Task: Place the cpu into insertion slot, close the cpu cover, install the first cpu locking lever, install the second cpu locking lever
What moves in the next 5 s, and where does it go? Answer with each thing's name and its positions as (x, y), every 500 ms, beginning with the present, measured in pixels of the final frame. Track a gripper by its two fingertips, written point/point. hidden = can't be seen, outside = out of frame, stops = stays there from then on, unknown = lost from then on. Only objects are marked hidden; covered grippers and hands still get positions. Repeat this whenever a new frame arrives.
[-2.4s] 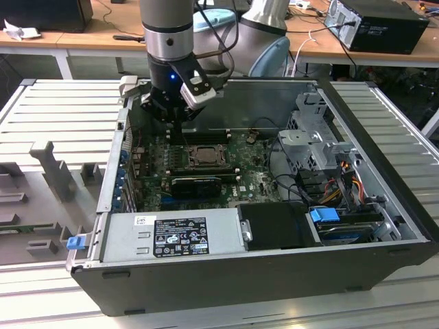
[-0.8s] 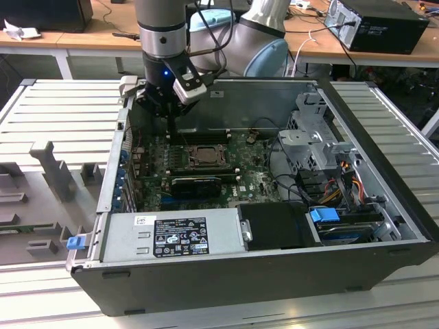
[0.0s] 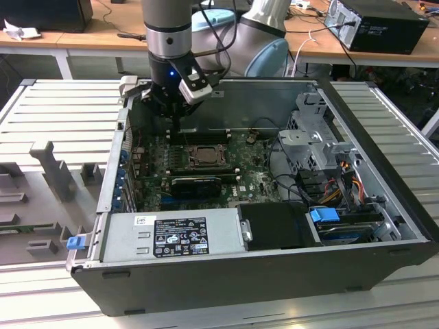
thin metal CPU locking lever: (185, 136) (186, 136) (187, 136) (189, 135) (193, 136) (200, 138) stops
gripper: (175, 131)/(175, 131) (179, 131)/(179, 131) (182, 131)/(182, 131) (184, 131)/(184, 131) (187, 131)/(187, 131) (190, 131)/(190, 131) (193, 131)/(193, 131) (195, 132)/(195, 132) (196, 131)/(196, 131) (198, 133)/(198, 133) (201, 135)/(201, 135)

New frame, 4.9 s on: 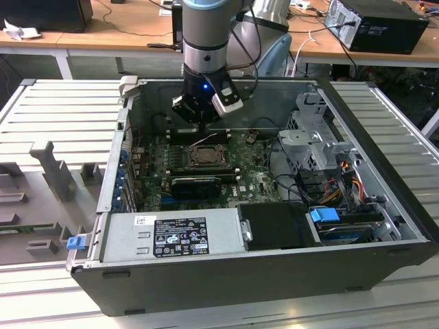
gripper: (201, 135)/(201, 135) (202, 134)/(201, 134) (203, 135)/(203, 135) (207, 137)/(207, 137) (211, 138)/(210, 138) (212, 140)/(212, 140) (212, 142)/(212, 142) stops

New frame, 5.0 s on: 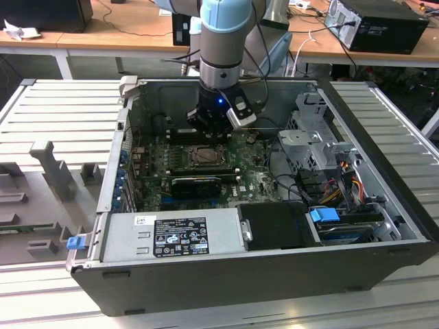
gripper: (213, 145)/(213, 145) (213, 141)/(213, 141) (213, 142)/(213, 142) (213, 143)/(213, 143) (214, 142)/(214, 142) (214, 139)/(214, 139) (215, 141)/(214, 141) (215, 135)/(215, 135) (216, 141)/(216, 141) (217, 146)/(217, 146) (217, 148)/(217, 148)

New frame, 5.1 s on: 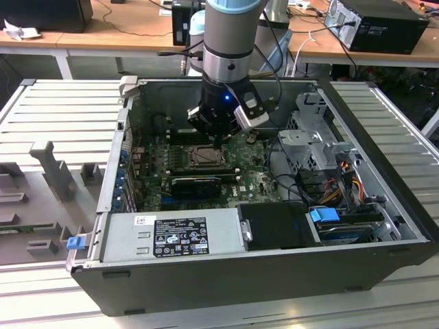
gripper: (217, 148)/(217, 148) (217, 149)/(217, 149) (218, 150)/(217, 150) (218, 150)/(217, 150) (218, 153)/(218, 153) (218, 152)/(218, 152) (214, 157)/(214, 157) (204, 159)/(204, 159) (200, 162)/(200, 162) (196, 164)/(196, 164) (193, 168)/(193, 168)

